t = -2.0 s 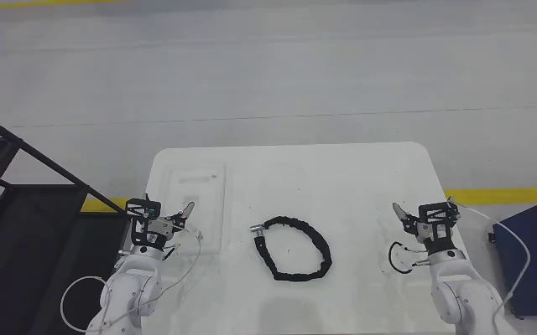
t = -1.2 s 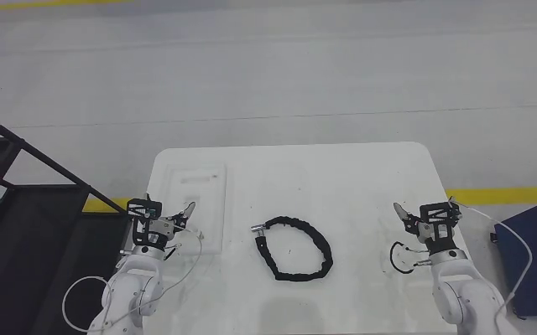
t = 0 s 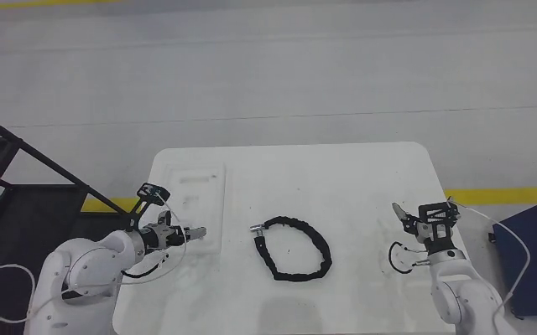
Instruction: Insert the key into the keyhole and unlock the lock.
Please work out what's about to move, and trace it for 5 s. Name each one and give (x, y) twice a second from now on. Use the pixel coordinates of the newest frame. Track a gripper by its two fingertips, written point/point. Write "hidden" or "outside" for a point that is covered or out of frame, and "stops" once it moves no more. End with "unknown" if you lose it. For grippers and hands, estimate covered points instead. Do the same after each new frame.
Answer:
small key with black head: hidden hidden hidden hidden hidden hidden hidden hidden hidden (190, 216) (211, 223)
robot's left gripper: (161, 216)/(199, 230) (173, 231)/(213, 241) (179, 222)/(222, 232) (174, 232)/(218, 240) (177, 230)/(210, 234) (182, 231)/(204, 233) (185, 234)/(201, 236) (188, 234)/(198, 235) (187, 230)/(187, 230) (186, 208)/(186, 209) (201, 227)/(201, 228)

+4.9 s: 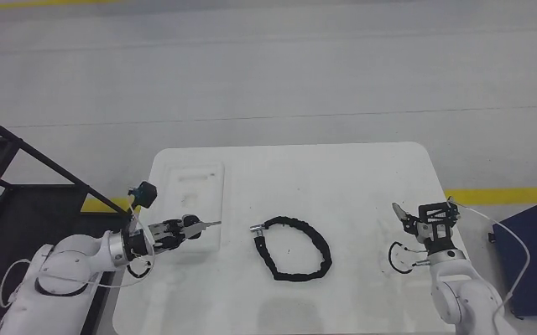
small key with black head: (206, 224) (229, 215) (229, 215) (229, 215) (229, 215) (229, 215) (220, 207) (202, 197) (195, 193) stops
robot's left gripper: (196, 223)/(196, 223) (219, 214)/(218, 214) (219, 214)/(219, 214) (219, 214)/(219, 214) (219, 214)/(219, 214) (219, 214)/(219, 214) (218, 211)/(217, 211) (184, 192)/(184, 192) stops
robot's right gripper: (382, 207)/(436, 200) (382, 207)/(436, 200) (382, 204)/(438, 194) (337, 200)/(380, 167) (294, 214)/(317, 175) (291, 216)/(312, 177) (271, 233)/(286, 183) (265, 239)/(268, 191) (262, 222)/(263, 196) (263, 225)/(261, 202) (263, 228)/(261, 211)

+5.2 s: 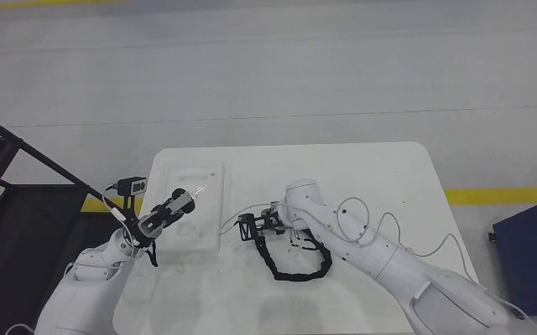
black chain lock with silver cylinder: (292, 249) (288, 245) (285, 240) (283, 238) (291, 240) (299, 243) (301, 246) (298, 246) (297, 241) (295, 235) (291, 241)
small key with black head: (195, 193) (195, 193) (195, 193) (195, 193) (195, 193) (195, 193) (195, 193) (198, 195) (216, 204) (233, 214) (249, 215)
robot's left gripper: (184, 192)/(184, 192) (184, 192)/(184, 192) (184, 192)/(184, 192) (184, 192)/(184, 192) (184, 192)/(184, 192) (184, 192)/(184, 192) (184, 192)/(184, 192) (184, 192)/(184, 192) (184, 192)/(184, 192) (224, 212)/(224, 212) (238, 210)/(238, 210)
robot's right gripper: (263, 228)/(260, 212) (263, 227)/(261, 212) (256, 212)/(256, 210) (250, 213)/(250, 212) (281, 221)/(281, 219) (286, 223)/(286, 221) (284, 219)/(284, 218) (280, 222)/(280, 220) (289, 209)/(289, 208) (289, 209)/(289, 208) (282, 220)/(282, 218)

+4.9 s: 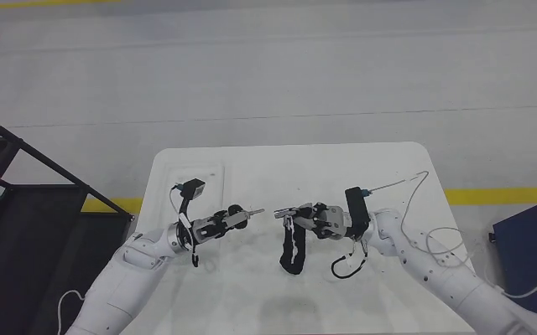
small key with black head: (250, 214) (246, 219) (247, 231) (249, 231) (251, 227) (252, 225) (253, 224) (255, 223) (256, 224) (253, 225) (248, 226)
robot's left gripper: (240, 212)/(240, 212) (236, 217)/(236, 218) (236, 229)/(235, 230) (238, 228)/(238, 228) (240, 225)/(240, 226) (240, 224)/(240, 225) (242, 223)/(242, 224) (243, 221)/(243, 221) (245, 222)/(245, 222) (245, 220)/(245, 220) (249, 223)/(250, 224)

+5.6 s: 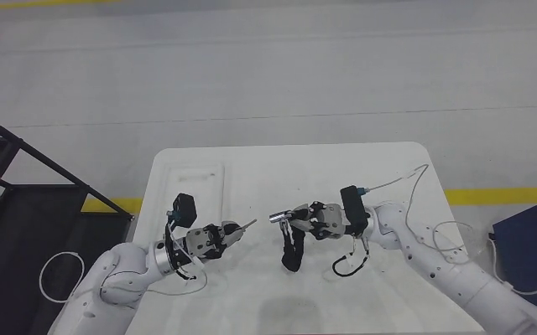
small key with black head: (243, 228) (242, 230) (248, 225) (252, 222) (255, 225) (256, 225) (260, 226) (263, 226) (267, 227) (269, 232) (270, 239)
robot's left gripper: (236, 228)/(236, 229) (234, 238)/(234, 238) (238, 223)/(238, 224) (240, 222)/(240, 223) (246, 227)/(246, 227) (249, 227)/(249, 227) (252, 227)/(252, 227) (259, 227)/(259, 228) (263, 226)/(263, 226) (263, 232)/(263, 233) (261, 249)/(261, 249)

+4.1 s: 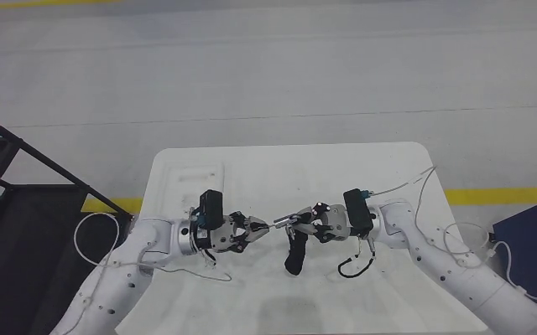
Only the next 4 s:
black chain lock with silver cylinder: (294, 242) (297, 243) (299, 244) (298, 244) (295, 244) (292, 246) (284, 255) (275, 264) (274, 265)
small key with black head: (268, 227) (269, 234) (270, 241) (270, 238) (270, 234) (272, 233) (284, 249) (295, 264) (298, 267)
robot's left gripper: (263, 227)/(263, 228) (263, 237)/(264, 237) (262, 248)/(262, 249) (269, 249)/(269, 249) (262, 238)/(262, 238) (261, 238)/(261, 238) (266, 233)/(261, 239) (250, 204)/(251, 210) (165, 155)/(208, 206)
robot's right gripper: (283, 222)/(283, 220) (283, 222)/(283, 220) (283, 222)/(283, 220) (283, 222)/(283, 220) (283, 222)/(283, 220) (283, 222)/(283, 220) (281, 218)/(281, 217) (285, 213)/(285, 213) (293, 217)/(297, 184)

